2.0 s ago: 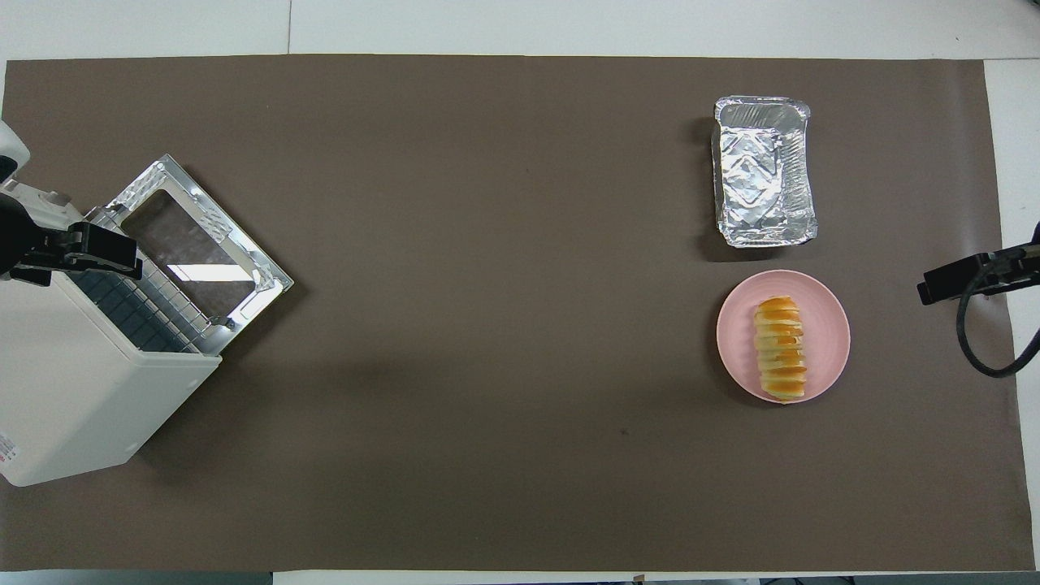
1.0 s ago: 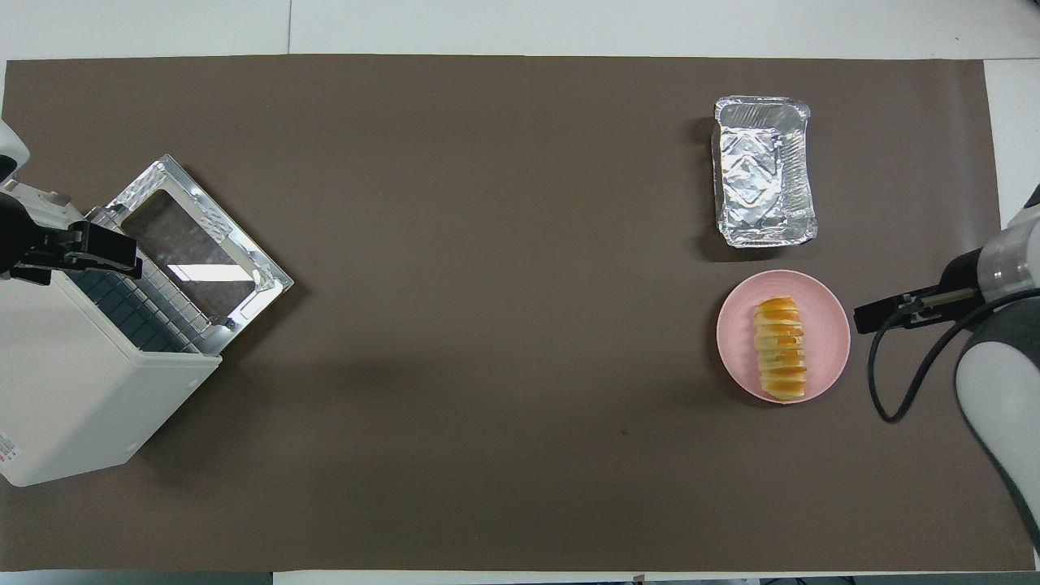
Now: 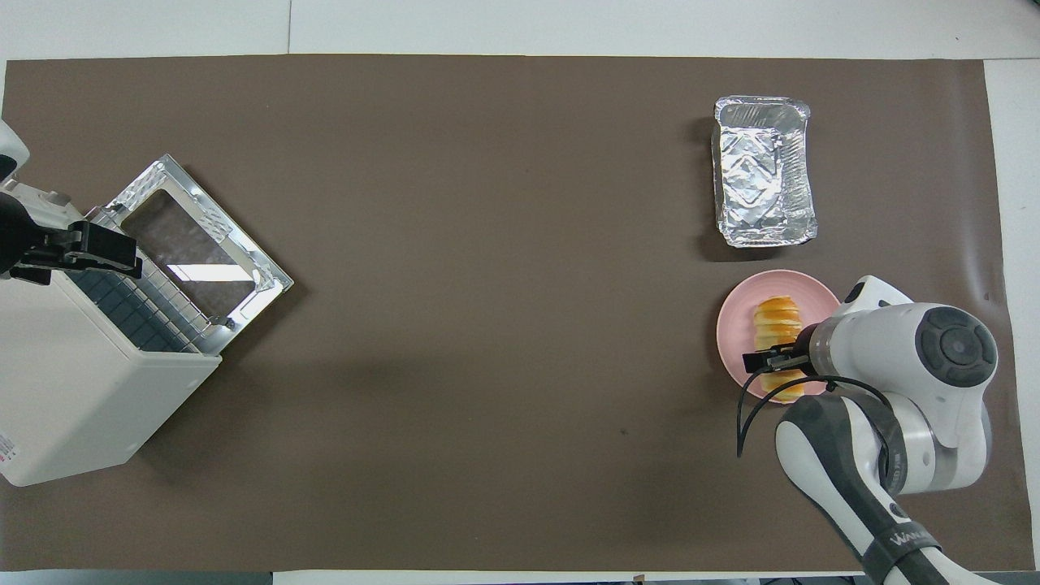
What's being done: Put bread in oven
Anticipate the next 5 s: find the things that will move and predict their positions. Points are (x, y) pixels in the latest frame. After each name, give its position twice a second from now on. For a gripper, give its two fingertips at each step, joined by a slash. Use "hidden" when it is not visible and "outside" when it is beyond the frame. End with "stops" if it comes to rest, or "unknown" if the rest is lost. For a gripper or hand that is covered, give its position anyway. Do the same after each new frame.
golden ridged bread roll: (780, 348) (779, 348) (781, 341) (799, 300) (813, 220) (789, 181) (761, 176) (751, 183) (751, 184) (751, 184) (760, 188)
robot's right gripper: (809, 347)/(752, 358) (800, 342)/(756, 350) (781, 339)/(773, 341) (809, 305)/(803, 306) (821, 214)/(815, 215) (786, 176)/(780, 177) (762, 176)/(756, 177) (797, 171)/(756, 178) (854, 150)/(797, 167) (832, 162)/(789, 176) (800, 174)/(799, 174)

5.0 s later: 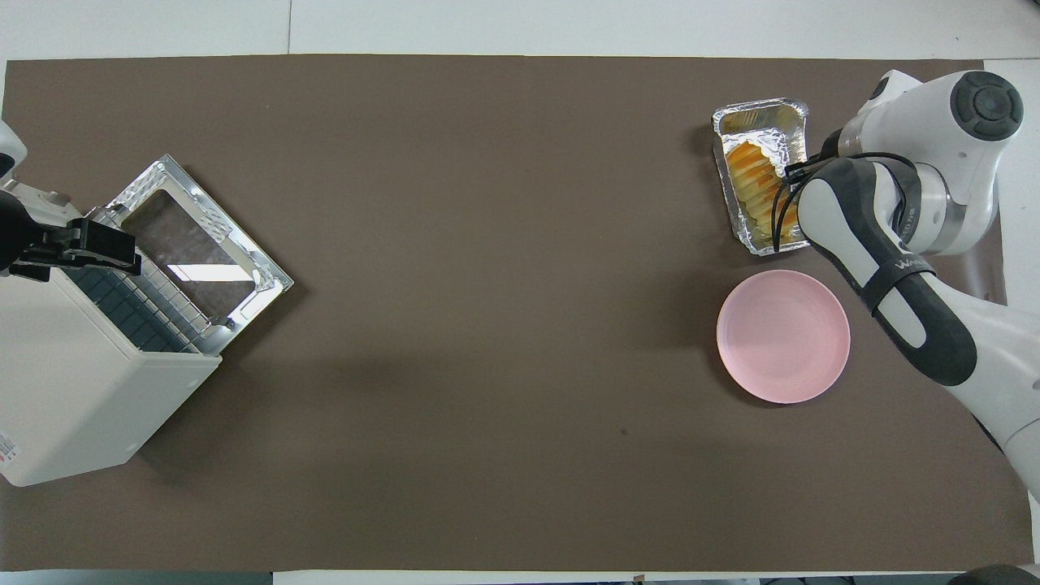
golden ridged bread roll: (760, 188) (756, 192) (712, 203) (513, 255) (485, 283) (489, 297) stops
aluminium foil tray: (770, 175) (765, 177) (716, 187) (515, 241) (485, 273) (491, 289) stops
robot's left gripper: (130, 264)/(43, 271) (130, 264)/(43, 271) (130, 264)/(43, 271) (129, 264)/(42, 270) (128, 263)/(41, 270) (128, 258)/(41, 265) (202, 224)/(118, 233) (444, 218)/(377, 233) (521, 252)/(460, 264) (556, 275)/(498, 287) (555, 273)/(508, 284)
robot's right gripper: (800, 174)/(799, 174) (808, 170)/(807, 171) (741, 170)/(740, 170) (549, 240)/(548, 240) (531, 277)/(530, 277) (555, 280)/(522, 278) (709, 220)/(640, 215) (875, 215)/(803, 227) (994, 271)/(910, 287) (1011, 279)/(924, 295) (1011, 278)/(923, 295)

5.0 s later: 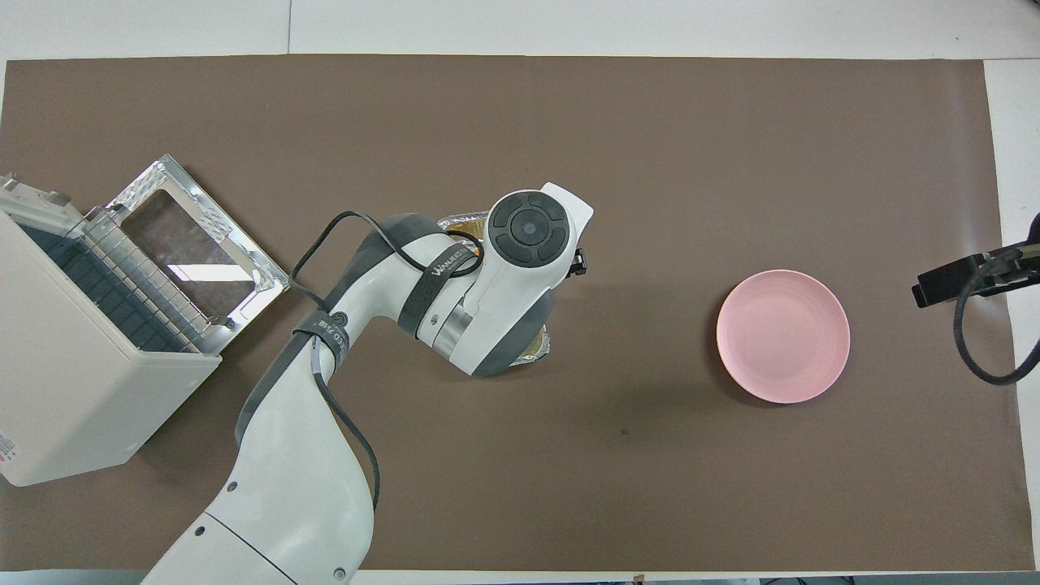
golden ridged bread roll: (489, 297) (489, 297) (494, 301) hidden (228, 218) (161, 239) (117, 273) (110, 280) (112, 282) (120, 283) (120, 283)
aluminium foil tray: (491, 289) (491, 289) (494, 291) (445, 265) (218, 224) (150, 245) (102, 265) (96, 266) (97, 266) (106, 265) (106, 263)
robot's left gripper: (555, 273)/(508, 284) (538, 293)/(520, 297) (531, 298)/(530, 299) (457, 249)/(456, 249) (247, 182)/(245, 182) (198, 205)/(197, 206) (151, 240)/(150, 241) (138, 249)/(136, 249) (148, 253)/(146, 254) (163, 227)/(116, 256) (136, 162)/(73, 205)

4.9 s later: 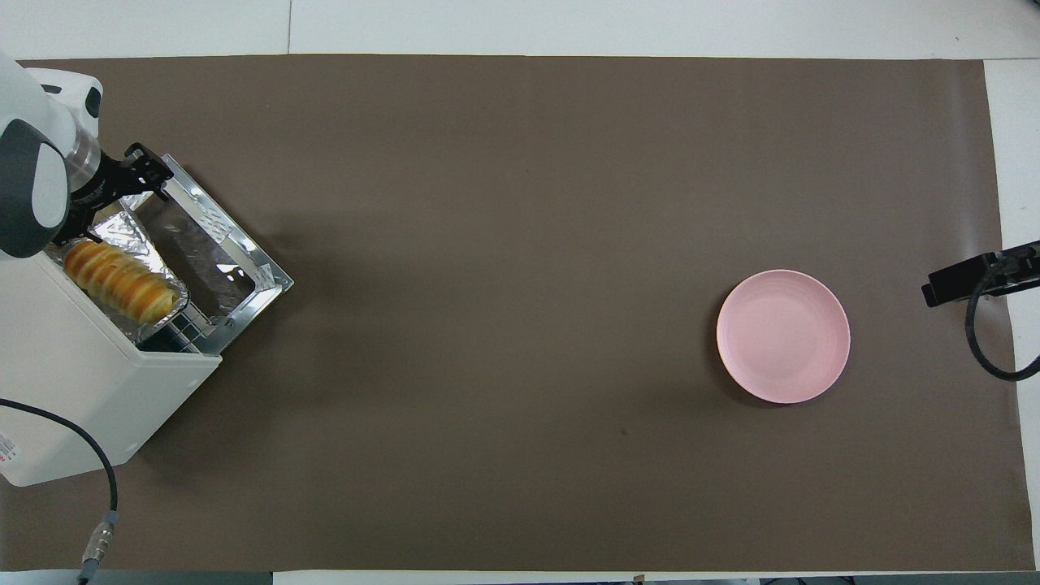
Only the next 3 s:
robot's left gripper: (145, 176)/(82, 217) (104, 188)/(23, 220) (44, 275)/outside (80, 301)/outside (86, 292)/outside (127, 290)/(38, 290) (144, 287)/(54, 288)

